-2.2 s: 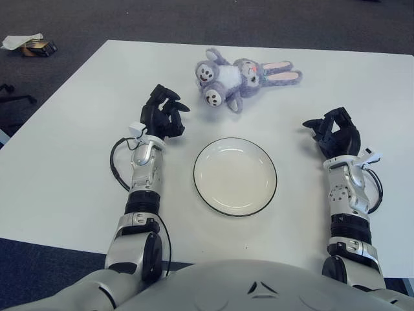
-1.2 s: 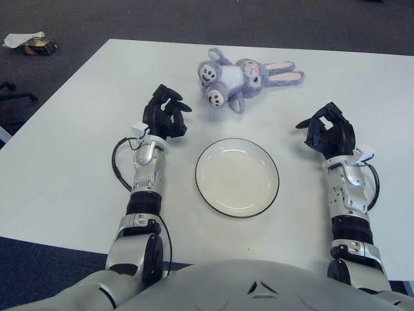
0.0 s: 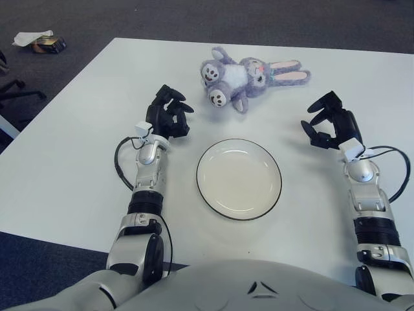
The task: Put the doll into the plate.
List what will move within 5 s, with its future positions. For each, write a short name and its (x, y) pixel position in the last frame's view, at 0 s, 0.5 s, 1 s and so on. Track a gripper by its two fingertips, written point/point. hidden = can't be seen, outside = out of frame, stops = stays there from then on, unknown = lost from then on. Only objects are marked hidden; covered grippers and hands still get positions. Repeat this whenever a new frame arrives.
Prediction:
left gripper: (180, 110)/(186, 100) (182, 109)/(185, 97) (184, 107)/(185, 93) (183, 105)/(184, 92) (179, 101)/(180, 93) (181, 98)/(184, 91) (182, 98)/(185, 89) stops
right gripper: (301, 121)/(307, 111) (299, 115)/(303, 98) (296, 110)/(299, 84) (295, 104)/(297, 73) (296, 98)/(298, 67) (292, 91)/(292, 57) (289, 86)/(287, 51) (282, 86)/(281, 50) (271, 87)/(271, 50) (266, 89)/(268, 53) (262, 89)/(265, 54)

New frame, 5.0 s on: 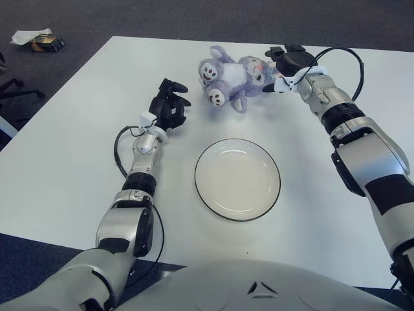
left gripper: (182, 100)/(188, 90) (182, 99)/(188, 90) (183, 99)/(188, 89) (183, 100)/(188, 89) (183, 100)/(188, 88) (183, 100)/(188, 88) (183, 101)/(188, 89) (182, 101)/(186, 88) (191, 99)/(185, 75) (205, 102)/(179, 57) (212, 109)/(183, 53)
right gripper: (262, 89)/(265, 54) (257, 92)/(261, 59) (254, 93)/(261, 61) (261, 100)/(265, 68) (271, 112)/(272, 78) (280, 127)/(280, 94) (287, 129)/(289, 99) (295, 109)/(303, 79) (293, 112)/(300, 84) (293, 114)/(300, 86) (293, 116)/(300, 89)

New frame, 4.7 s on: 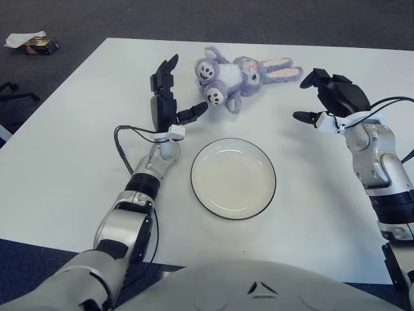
left gripper: (208, 103)/(177, 54) (214, 113)/(186, 52) (215, 115)/(195, 53) (217, 115)/(199, 53) (222, 113)/(201, 49) (230, 106)/(205, 42) (236, 94)/(206, 36) (238, 88)/(207, 36) (240, 88)/(212, 40) (242, 88)/(222, 47) (239, 87)/(229, 59)
right gripper: (292, 115)/(299, 87) (293, 117)/(300, 90) (293, 119)/(301, 93) (294, 121)/(301, 95) (294, 123)/(301, 98) (296, 125)/(303, 100) (296, 129)/(303, 103) (297, 133)/(303, 107) (296, 135)/(302, 109) (295, 137)/(299, 110) (294, 140)/(296, 112)

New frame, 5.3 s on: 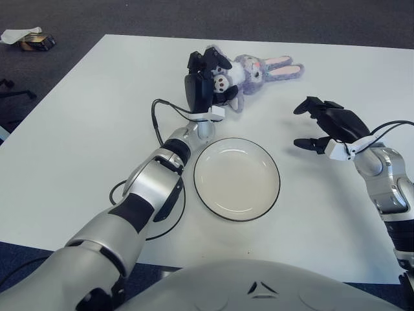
purple plush rabbit doll: (244, 75) (245, 75) (244, 75) (243, 76) (243, 81) (246, 89) (248, 100) (250, 110) (252, 110) (255, 111) (257, 111)
left gripper: (237, 87)/(232, 67) (235, 91)/(234, 72) (235, 93)/(234, 74) (231, 93)/(231, 73) (220, 90)/(221, 71) (206, 86)/(207, 70) (192, 84)/(196, 70) (180, 84)/(188, 71) (180, 84)/(189, 72) (184, 86)/(192, 73) (190, 87)/(197, 75)
right gripper: (294, 142)/(294, 113) (293, 145)/(290, 113) (293, 147)/(290, 114) (293, 148)/(290, 115) (294, 149)/(291, 116) (296, 150)/(292, 116) (298, 148)/(295, 114) (300, 141)/(298, 107) (296, 121)/(300, 86) (287, 110)/(293, 70) (281, 113)/(286, 72)

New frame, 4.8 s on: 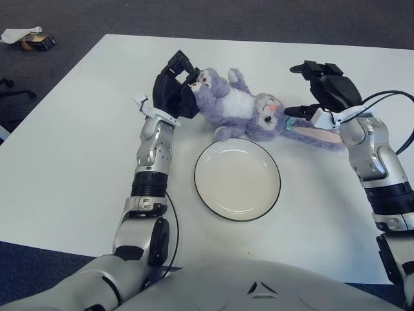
purple plush rabbit doll: (256, 111) (258, 111) (258, 110) (258, 110) (257, 110) (256, 110) (256, 110) (259, 109) (263, 107) (267, 105) (271, 103)
left gripper: (188, 86)/(195, 74) (194, 87)/(201, 77) (195, 87)/(202, 76) (197, 87)/(204, 75) (199, 88)/(206, 75) (200, 89)/(207, 75) (202, 89)/(210, 75) (202, 88)/(210, 73) (203, 90)/(210, 75) (204, 92)/(212, 77) (205, 93)/(212, 78)
right gripper: (284, 111)/(289, 70) (278, 115)/(280, 76) (272, 120)/(276, 84) (267, 125)/(272, 93) (264, 127)/(270, 96) (262, 128)/(269, 97) (260, 128)/(268, 97) (262, 125)/(272, 98) (265, 121)/(275, 96) (271, 118)/(281, 93) (277, 115)/(287, 90)

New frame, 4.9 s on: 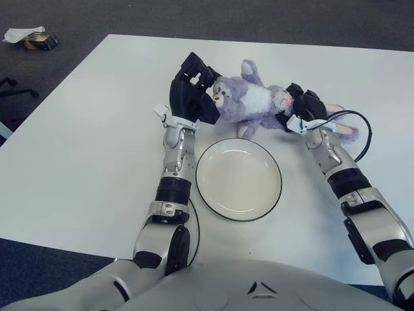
purple plush rabbit doll: (271, 103) (273, 104) (276, 105) (278, 107) (278, 111) (276, 114) (275, 115) (275, 112) (276, 95) (279, 77) (283, 66)
white plate with dark rim: (237, 179) (237, 179) (237, 179) (237, 179) (238, 180) (236, 184) (233, 189) (231, 190) stops
left gripper: (206, 93)/(213, 79) (203, 92)/(208, 76) (200, 90)/(202, 73) (179, 75)/(181, 56) (181, 88)/(185, 72) (185, 93)/(192, 80) (189, 93)/(197, 84) (193, 95)/(201, 88) (195, 97)/(202, 90) stops
right gripper: (276, 115)/(286, 91) (280, 115)/(289, 89) (283, 115)/(292, 88) (287, 116)/(296, 90) (290, 120)/(298, 93) (292, 120)/(298, 91) (294, 120)/(298, 87) (295, 117)/(301, 82) (298, 107)/(311, 73) (301, 96)/(322, 62) (305, 87)/(328, 54)

